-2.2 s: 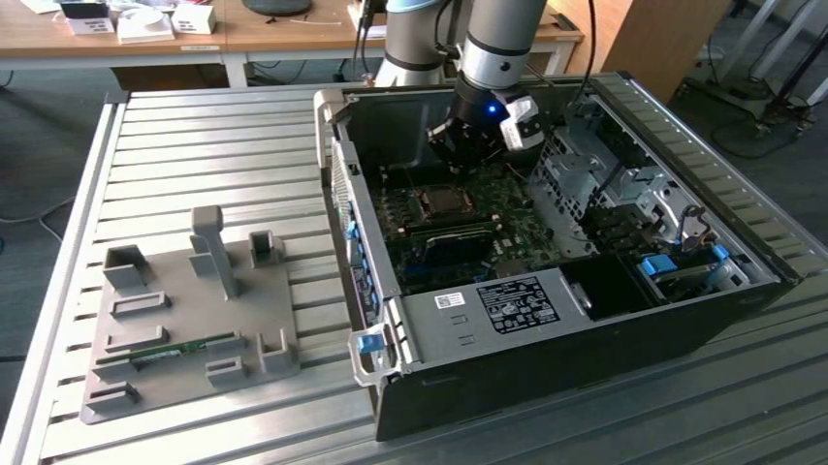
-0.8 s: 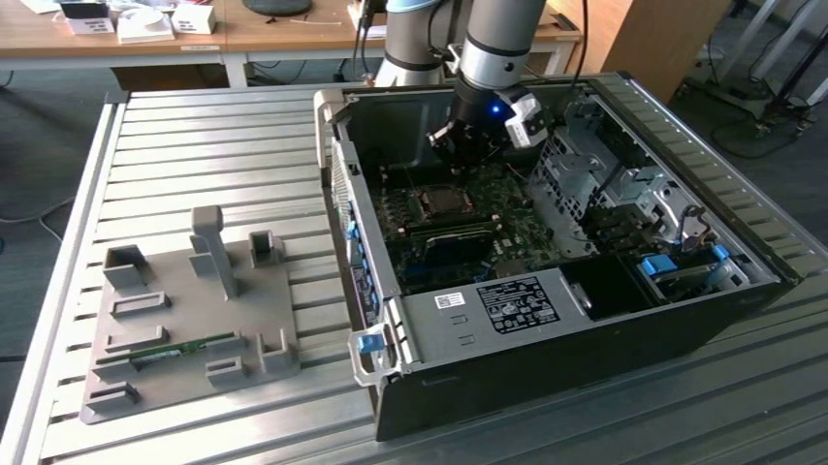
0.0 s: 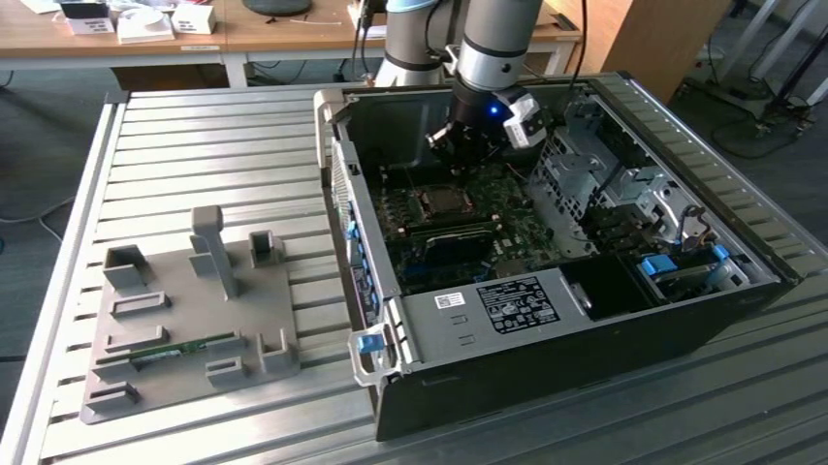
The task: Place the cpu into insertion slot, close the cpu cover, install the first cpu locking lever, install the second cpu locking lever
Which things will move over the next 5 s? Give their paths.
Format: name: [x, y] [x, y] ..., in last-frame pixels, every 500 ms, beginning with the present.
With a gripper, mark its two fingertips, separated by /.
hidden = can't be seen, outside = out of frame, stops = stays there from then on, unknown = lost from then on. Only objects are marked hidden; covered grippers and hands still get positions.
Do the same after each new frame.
metal cpu locking lever: [462, 172] [459, 173] [455, 174] [452, 174] [449, 175] [446, 177] [444, 179] [442, 181] stops
gripper: [460, 182]/[460, 182] [455, 183]/[455, 183] [450, 184]/[449, 184] [449, 184]/[449, 184] [443, 185]/[443, 185] [439, 188]/[438, 188] [437, 190]/[437, 190] [434, 192]/[434, 193] stops

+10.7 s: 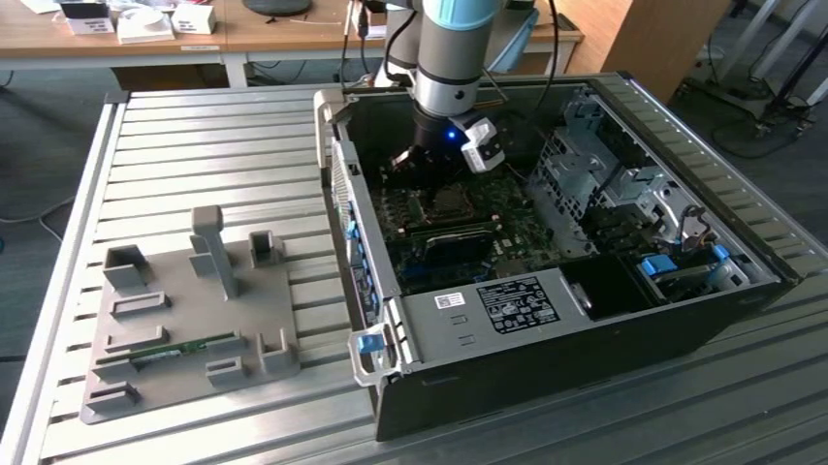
gripper: [429, 203]/[429, 203] [429, 202]/[429, 202] [430, 200]/[429, 200] [430, 197]/[430, 197] [431, 194]/[430, 195] [431, 193]/[431, 193] [431, 193]/[431, 193] [432, 193]/[432, 193] [437, 192]/[436, 192] [443, 191]/[443, 191] [447, 191]/[446, 191]

